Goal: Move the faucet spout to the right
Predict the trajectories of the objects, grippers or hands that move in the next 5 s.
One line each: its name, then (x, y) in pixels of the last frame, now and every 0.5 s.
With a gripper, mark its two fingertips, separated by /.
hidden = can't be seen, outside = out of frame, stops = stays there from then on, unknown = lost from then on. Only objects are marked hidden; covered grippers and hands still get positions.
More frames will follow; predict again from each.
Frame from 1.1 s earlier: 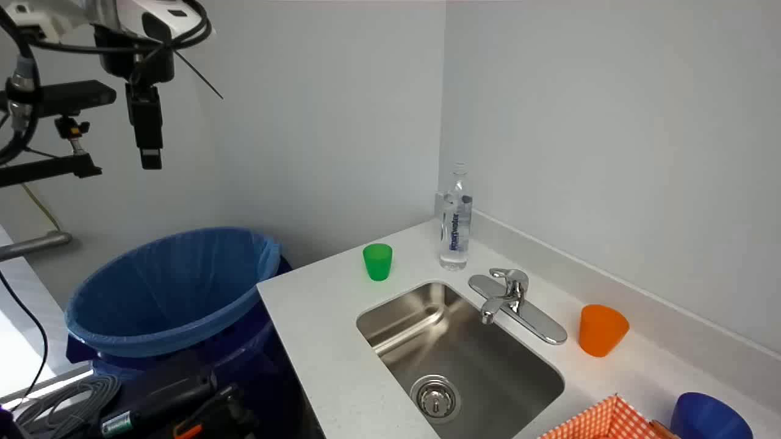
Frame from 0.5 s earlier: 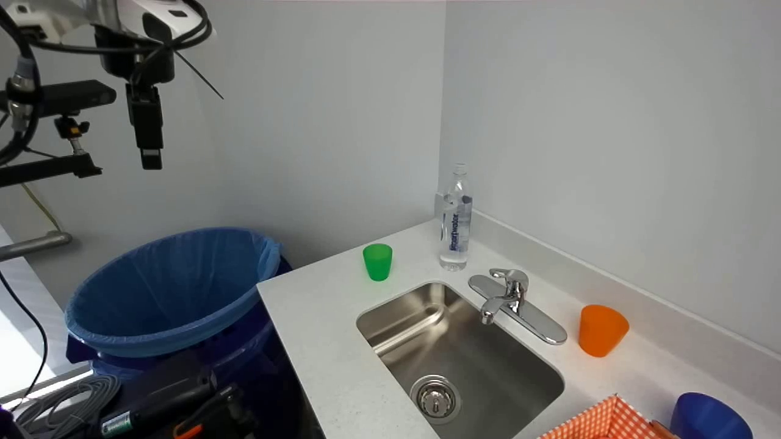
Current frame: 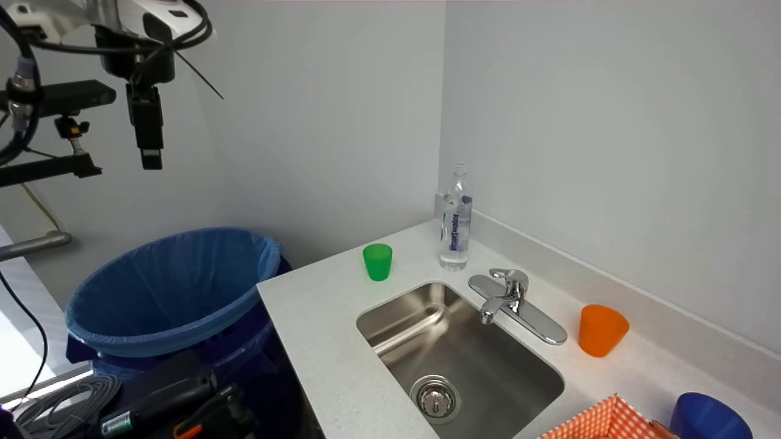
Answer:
gripper: (154, 168)/(149, 140) (164, 174)/(161, 146) (204, 189)/(202, 162) (275, 205)/(270, 178) (325, 199)/(318, 172) (326, 191)/(319, 164) (340, 205)/(332, 178) (375, 241)/(363, 215) (409, 269)/(397, 244) (418, 279)/(406, 254) (418, 279)/(406, 254)

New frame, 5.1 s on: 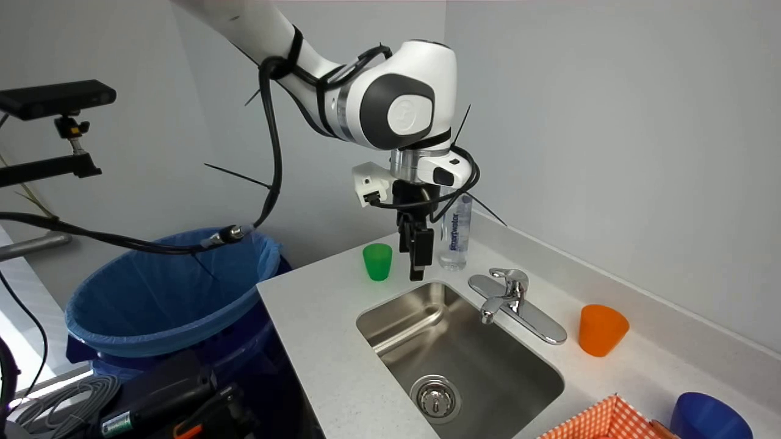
chrome faucet spout: (497, 305) (497, 305) (497, 305) (497, 305) (497, 305) (502, 307) (516, 313) (534, 313) (547, 313) stops
gripper: (418, 280)/(406, 254) (435, 296)/(424, 269) (466, 305)/(447, 280) (484, 304)/(461, 286) (489, 300)/(481, 295) (489, 303)/(489, 303) (507, 310)/(506, 309) (534, 318)/(534, 317) (556, 325)/(556, 325) (569, 274)/(569, 274) (568, 253)/(566, 252)

